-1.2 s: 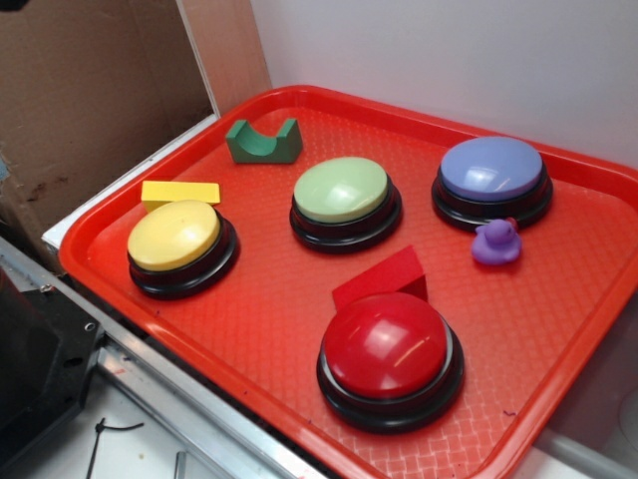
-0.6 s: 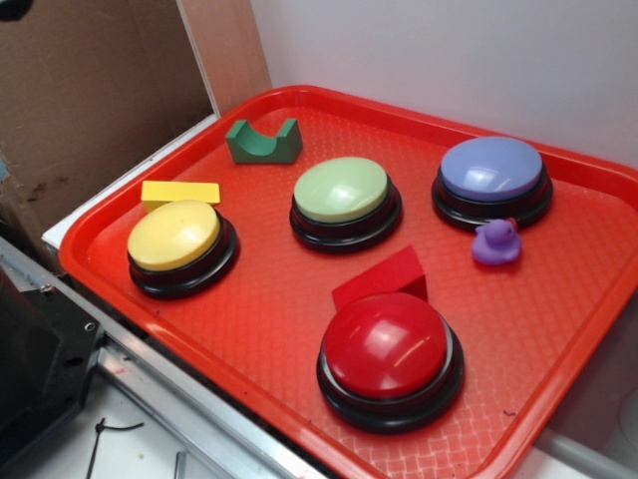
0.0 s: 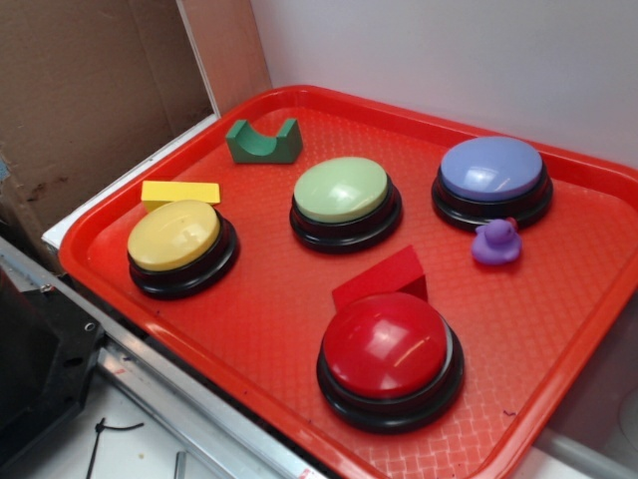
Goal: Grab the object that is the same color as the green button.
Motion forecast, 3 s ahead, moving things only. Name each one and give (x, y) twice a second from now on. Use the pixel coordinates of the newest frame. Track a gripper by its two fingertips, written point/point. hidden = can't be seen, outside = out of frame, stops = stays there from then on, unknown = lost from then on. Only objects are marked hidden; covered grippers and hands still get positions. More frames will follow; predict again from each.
green arch block: (264, 144) (264, 144) (264, 144) (264, 144) (255, 145) (247, 150) (233, 140)
robot's right gripper: outside (204, 4)/(204, 37) (246, 45)/(236, 82) (254, 109)/(245, 145) (247, 147)/(239, 181) (239, 159)/(237, 185) (217, 144)/(225, 171)

